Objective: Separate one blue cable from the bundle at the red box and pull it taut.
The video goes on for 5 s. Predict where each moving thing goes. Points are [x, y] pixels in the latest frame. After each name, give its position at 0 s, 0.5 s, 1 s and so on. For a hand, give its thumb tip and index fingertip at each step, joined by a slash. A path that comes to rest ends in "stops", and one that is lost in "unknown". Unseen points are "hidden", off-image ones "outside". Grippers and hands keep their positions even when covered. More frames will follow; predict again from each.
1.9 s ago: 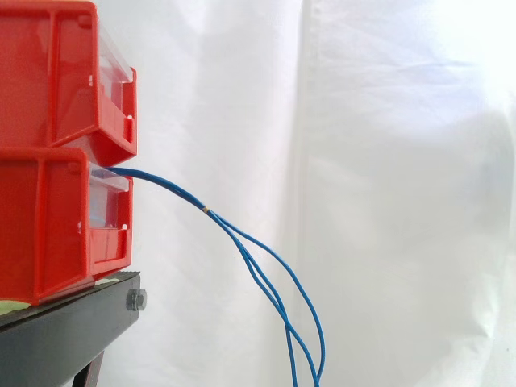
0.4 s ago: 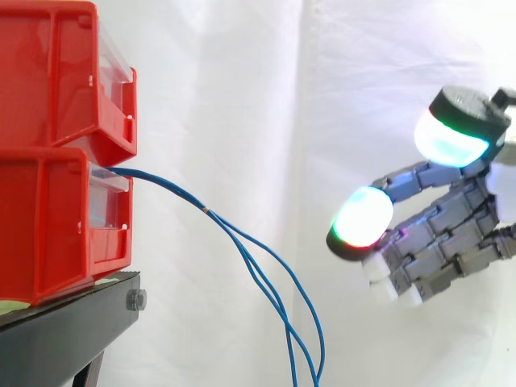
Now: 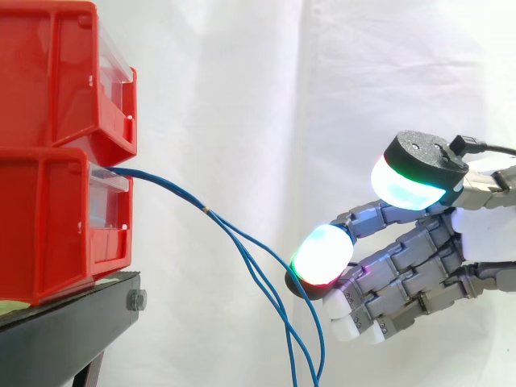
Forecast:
robot hand with glowing fingertips: [397, 191]/[326, 248] [361, 233]/[293, 285] [331, 219]/[254, 277] [318, 212]/[237, 273] [306, 205]/[220, 270] [293, 198]/[202, 266] [278, 202]/[199, 260] [264, 205]/[196, 253] [257, 206]/[197, 247] [256, 204]/[201, 241] [254, 205]/[201, 238]

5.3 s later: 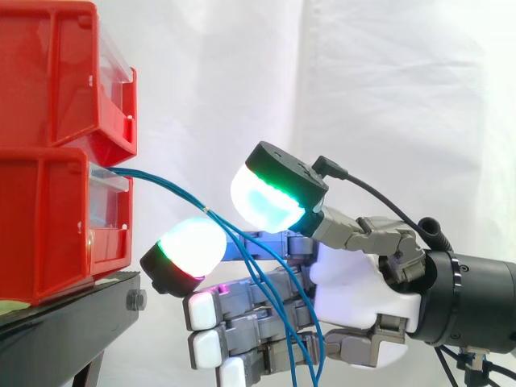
blue cable with yellow mark: [239, 244] [241, 243] [246, 240] [247, 239] [246, 239] [250, 236] [255, 232] [259, 230] [260, 231] [264, 228] [286, 220]
blue cable: [244, 254] [244, 253] [249, 250] [251, 249] [251, 250] [254, 246] [259, 242] [264, 239] [266, 240] [270, 237] [294, 228]
blue cable: [257, 243] [258, 242] [263, 237] [264, 236] [260, 242] [263, 239] [267, 235] [273, 232] [272, 233] [276, 233] [300, 226]
robot hand with glowing fingertips: [254, 206]/[201, 239] [252, 201]/[199, 235] [252, 198]/[204, 230] [246, 202]/[208, 230] [244, 214]/[210, 232] [247, 212]/[215, 230] [252, 208]/[220, 227] [256, 201]/[225, 226] [252, 204]/[228, 227] [254, 202]/[232, 227] [283, 201]/[264, 226]

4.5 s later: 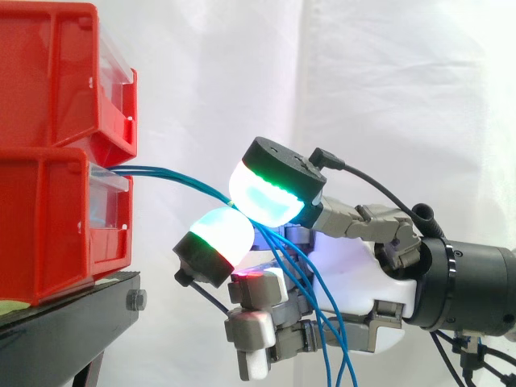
blue cable with yellow mark: [263, 229] [285, 220] [302, 212] [309, 204] stops
blue cable: [268, 238] [293, 228] [311, 219] [316, 210] [319, 207] [318, 207] [317, 207] [315, 207] [316, 206] [320, 209] [316, 206]
blue cable: [274, 233] [298, 226] [317, 218] [325, 208] stops
robot hand with glowing fingertips: [252, 202]/[230, 227] [281, 201]/[262, 226] [305, 200]/[285, 222] [318, 196]/[291, 212] [321, 187]/[292, 210] [303, 174]/[289, 211] [307, 183]/[290, 212] [306, 183]/[288, 211] [294, 173]/[286, 210] [300, 178]/[287, 211] [305, 179]/[287, 209]

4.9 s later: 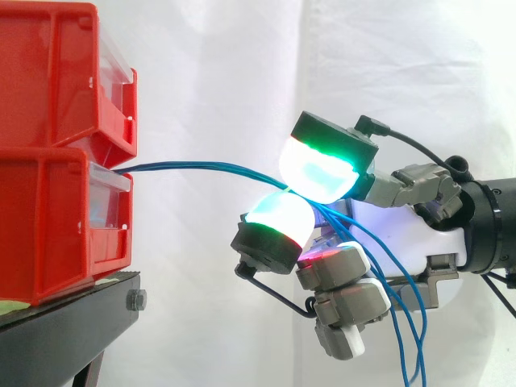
blue cable: [316, 206] [318, 203] [320, 201] stops
blue cable: [326, 208] [325, 204] [325, 199] [325, 197] [325, 196] [331, 197] [328, 195] [330, 200] stops
robot hand with glowing fingertips: [306, 180]/[287, 210] [303, 174]/[287, 207] [300, 169]/[287, 205] [305, 168]/[286, 203] [312, 168]/[286, 201] [296, 165]/[287, 201] [294, 164]/[289, 201] [306, 171]/[289, 202] [323, 180]/[288, 199] [326, 180]/[287, 197] [317, 175]/[288, 197]

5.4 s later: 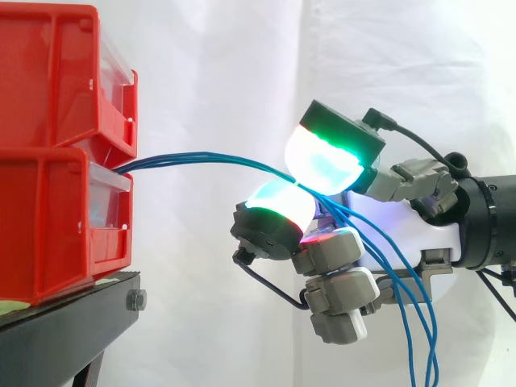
blue cable: [329, 201] [328, 207] [330, 201] [330, 201] [330, 200] [331, 200] [333, 200] [266, 222] [228, 236] [220, 241] [218, 243]
robot hand with glowing fingertips: [310, 171]/[288, 197] [335, 192]/[288, 193] [309, 164]/[288, 194] [309, 167]/[288, 194] [304, 162]/[287, 194] [300, 159]/[286, 194] [298, 162]/[284, 195] [293, 167]/[279, 197] [288, 162]/[277, 198] [289, 161]/[277, 200] [293, 168]/[278, 203]

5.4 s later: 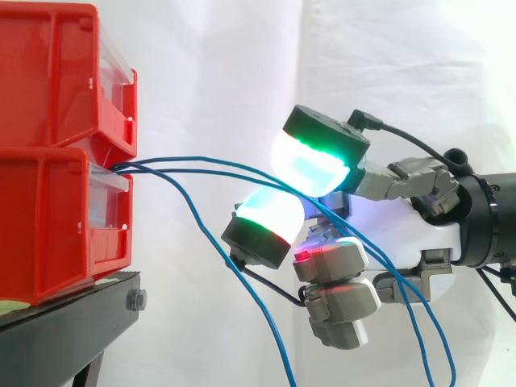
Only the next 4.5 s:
blue cable with yellow mark: [313, 204] [306, 204] [299, 204] [293, 204] [296, 205] [296, 205] [297, 206] [299, 207] [294, 203] [302, 203]
blue cable: [325, 209] [317, 208] [308, 208] [300, 207] [302, 209] [305, 213] [307, 214] [307, 212] [301, 205] [309, 206]
robot hand with glowing fingertips: [296, 174]/[278, 206] [297, 181]/[274, 207] [298, 188]/[270, 208] [299, 195]/[265, 209] [297, 179]/[265, 208] [290, 176]/[265, 208] [286, 174]/[265, 208] [285, 164]/[265, 208] [303, 199]/[269, 206] [291, 175]/[270, 206]

